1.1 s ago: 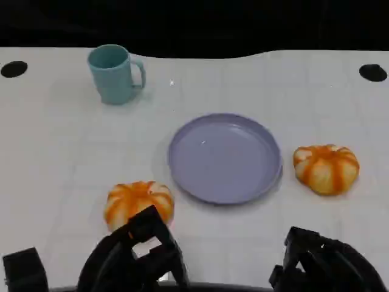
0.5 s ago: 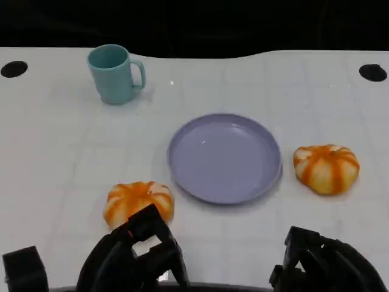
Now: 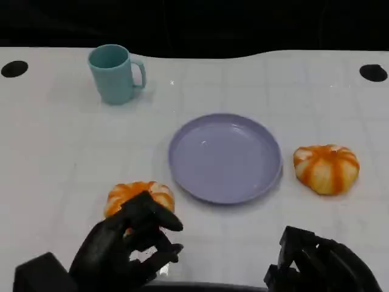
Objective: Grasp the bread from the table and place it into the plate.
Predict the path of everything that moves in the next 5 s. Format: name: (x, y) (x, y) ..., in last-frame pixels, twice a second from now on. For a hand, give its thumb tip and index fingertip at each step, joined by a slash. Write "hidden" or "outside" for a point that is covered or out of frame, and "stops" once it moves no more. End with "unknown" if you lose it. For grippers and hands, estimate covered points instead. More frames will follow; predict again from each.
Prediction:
orange striped bread roll: (139, 210) (139, 210) (139, 210) (139, 210) (139, 210) (140, 210) (141, 207) (140, 200) (138, 196) (127, 193) (129, 165)
left robot hand: (181, 247)/(181, 228) (174, 254)/(177, 191) (165, 247)/(172, 178) (156, 238)/(165, 173) (152, 231)/(159, 182) (151, 226)/(154, 187) (153, 223)/(156, 187) (154, 219)/(155, 184) (155, 215)/(155, 181) (149, 211)/(143, 181) (154, 181)/(150, 148)

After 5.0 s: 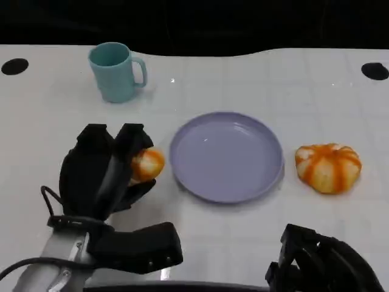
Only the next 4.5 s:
orange striped bread roll: (129, 165) (168, 142) (200, 136) (206, 151) (204, 162) stops
left robot hand: (154, 181)/(150, 148) (191, 162)/(192, 126) (219, 157)/(225, 122) (223, 166)/(233, 128) (220, 168)/(233, 117) (220, 166)/(228, 111) (209, 192)/(212, 167) (192, 234)/(191, 256) (184, 254)/(184, 285) (182, 259)/(181, 289)

